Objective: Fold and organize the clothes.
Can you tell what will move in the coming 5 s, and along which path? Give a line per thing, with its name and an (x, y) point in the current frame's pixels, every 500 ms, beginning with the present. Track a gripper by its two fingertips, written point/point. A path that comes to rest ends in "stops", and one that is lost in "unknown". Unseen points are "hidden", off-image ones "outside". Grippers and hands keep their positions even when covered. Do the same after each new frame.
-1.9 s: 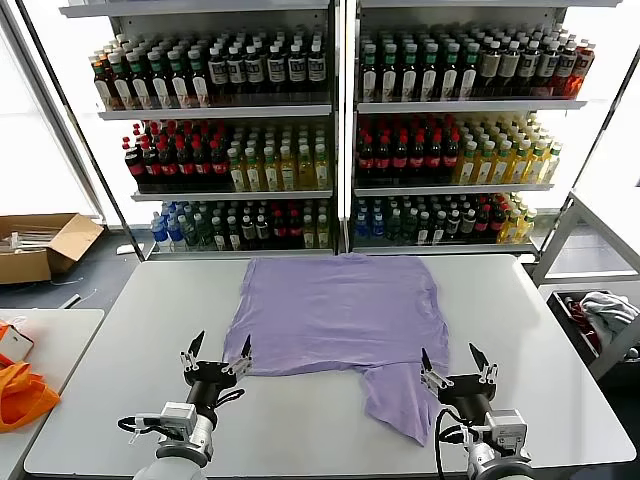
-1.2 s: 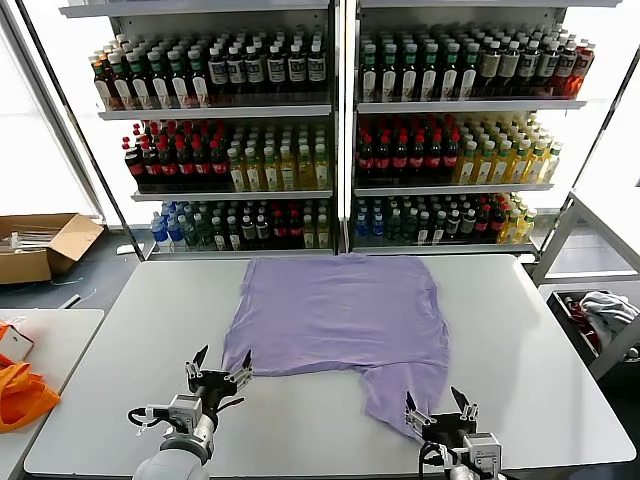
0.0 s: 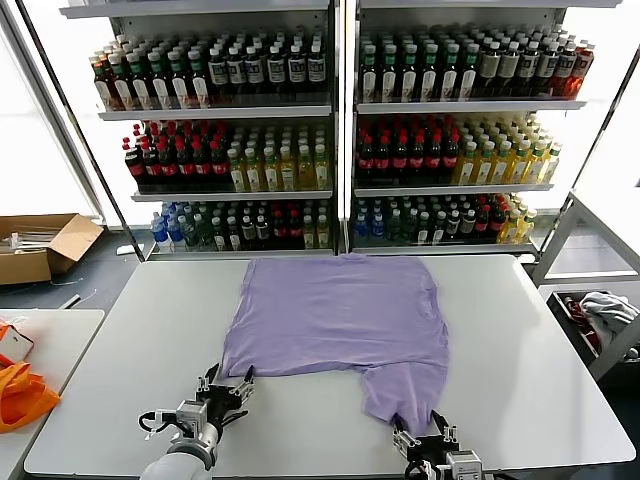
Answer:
purple T-shirt: (346, 322) (346, 321) (345, 317) (342, 309) (339, 299) stops
robot's left gripper: (225, 367)/(252, 370) (243, 364)/(247, 365) (245, 353)/(247, 353) (244, 327)/(246, 327) (248, 305)/(250, 305) (251, 296)/(253, 296) (236, 295)/(256, 295) (228, 310)/(264, 311) (224, 310)/(260, 312) (222, 315)/(255, 316) (234, 325)/(246, 325)
robot's right gripper: (425, 424)/(398, 427) (419, 406)/(415, 407) (428, 373)/(424, 373) (433, 331)/(429, 331) (425, 303)/(422, 303) (422, 291)/(418, 291) (434, 288)/(408, 285) (456, 310)/(419, 306) (460, 325)/(424, 319) (456, 338)/(421, 333) (444, 343)/(428, 341)

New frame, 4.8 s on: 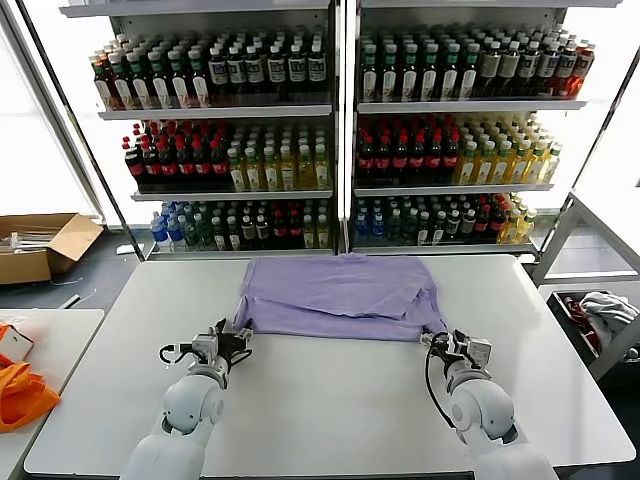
purple T-shirt: (338, 297) (337, 299) (338, 306) (342, 329) (346, 350) (349, 365) stops
robot's left gripper: (229, 322)/(250, 322) (240, 329)/(243, 329) (248, 336)/(250, 336) (243, 356)/(246, 357) (234, 400)/(237, 400) (231, 413)/(234, 413) (234, 408)/(252, 410) (201, 363)/(247, 366) (224, 323)/(265, 334) (231, 299)/(268, 308) (224, 297)/(258, 304)
robot's right gripper: (451, 341)/(426, 338) (435, 343)/(431, 343) (436, 339)/(434, 339) (450, 372)/(446, 372) (466, 406)/(463, 406) (473, 417)/(469, 417) (487, 406)/(460, 405) (523, 357)/(474, 352) (478, 292)/(439, 299) (449, 256)/(415, 265) (429, 261)/(398, 271)

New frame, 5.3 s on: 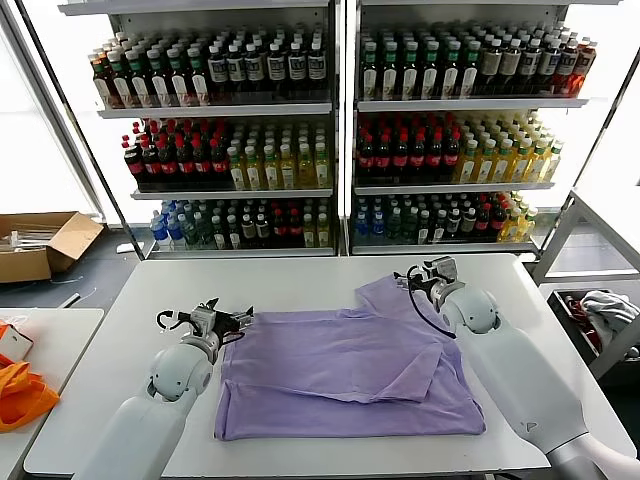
robot's left gripper: (218, 299)/(252, 306) (217, 307)/(250, 313) (230, 317)/(250, 321) (242, 324)/(244, 324) (245, 313)/(247, 313) (240, 306)/(242, 306) (241, 313)/(243, 314) (239, 325)/(241, 326) (240, 344)/(242, 344) (238, 357)/(241, 358) (221, 347)/(247, 353)
robot's right gripper: (423, 269)/(393, 278) (417, 281)/(387, 288) (415, 291)/(393, 296) (411, 300)/(407, 301) (410, 288)/(408, 289) (424, 268)/(421, 268) (428, 298)/(425, 298) (446, 325)/(444, 325) (446, 346)/(443, 346) (444, 361)/(441, 362) (459, 370)/(437, 373)

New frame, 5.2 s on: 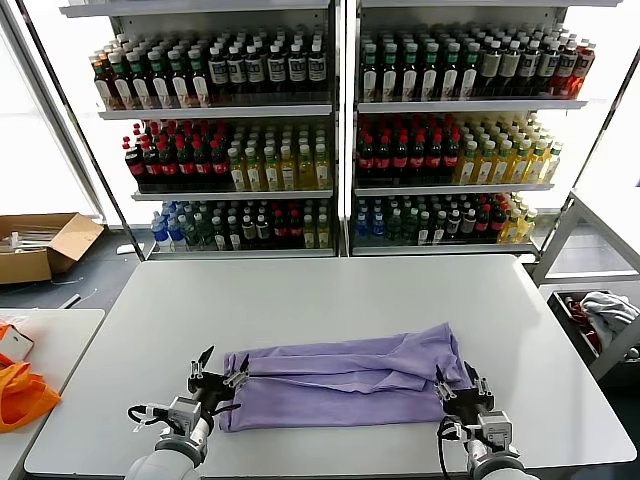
purple T-shirt: (347, 382) (347, 382) (347, 382) (348, 382) (338, 382) (238, 376) (224, 374) (235, 374) (246, 374) (250, 373) (251, 373)
robot's left gripper: (214, 347)/(249, 354) (215, 359)/(256, 359) (212, 371)/(252, 369) (227, 375)/(246, 373) (226, 366)/(228, 366) (122, 337)/(125, 337) (112, 327)/(115, 327) (218, 340)/(221, 340) (281, 346)/(283, 347) (297, 349)/(310, 352) (288, 341)/(322, 340)
robot's right gripper: (474, 358)/(440, 360) (500, 329)/(454, 331) (502, 325)/(455, 328) (503, 320)/(456, 323) (505, 312)/(458, 315) (501, 308)/(455, 310) (504, 308)/(456, 311) (511, 321)/(462, 322) (515, 334)/(465, 334) (509, 339)/(460, 339) (500, 334)/(453, 336)

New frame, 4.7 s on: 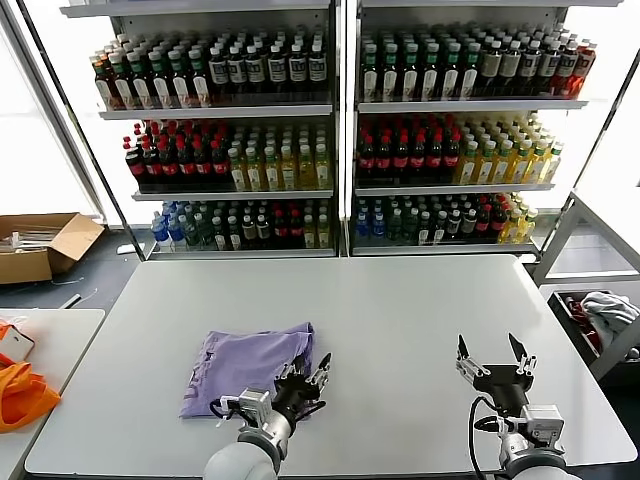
purple T-shirt: (251, 373) (251, 373) (251, 373) (251, 373) (251, 373) (254, 373) (213, 364) (131, 347) (116, 341) (205, 336) (264, 349)
robot's left gripper: (309, 351)/(331, 353) (243, 337)/(282, 337) (171, 346)/(213, 345) (174, 359)/(214, 357) (185, 367)/(222, 362) (203, 372)/(220, 370) (188, 356)/(191, 356) (60, 311)/(64, 311) (107, 307)/(110, 307) (246, 317)/(249, 318) (316, 322)/(329, 325)
robot's right gripper: (507, 338)/(459, 338) (494, 330)/(448, 333) (481, 326)/(436, 330) (480, 332)/(435, 336) (480, 333)/(435, 337) (481, 332)/(436, 336) (483, 329)/(438, 333) (480, 331)/(436, 334) (491, 339)/(446, 341) (500, 353)/(453, 354) (494, 353)/(448, 355)

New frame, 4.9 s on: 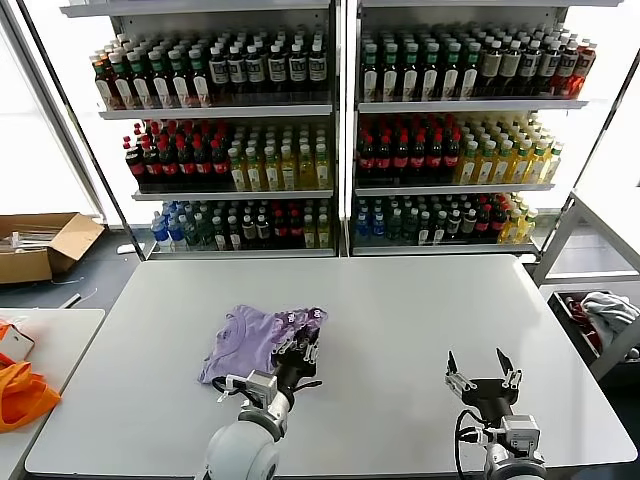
purple T-shirt: (263, 348) (267, 351) (270, 353) (270, 353) (270, 353) (278, 350) (316, 338) (333, 333) (337, 332) stops
robot's left gripper: (308, 325)/(317, 327) (303, 310)/(334, 314) (228, 311)/(269, 312) (177, 327)/(221, 324) (162, 334)/(208, 329) (164, 337)/(210, 332) (171, 337)/(216, 332) (179, 341)/(223, 336) (188, 344)/(232, 339) (195, 350)/(239, 345) (200, 355)/(243, 351)
robot's right gripper: (496, 353)/(450, 355) (464, 353)/(422, 353) (367, 335)/(333, 335) (338, 343)/(306, 340) (330, 351)/(302, 349) (325, 352)/(317, 351) (359, 329)/(356, 329) (401, 306)/(390, 308) (410, 315)/(377, 324) (390, 340)/(355, 346) (391, 356)/(357, 356)

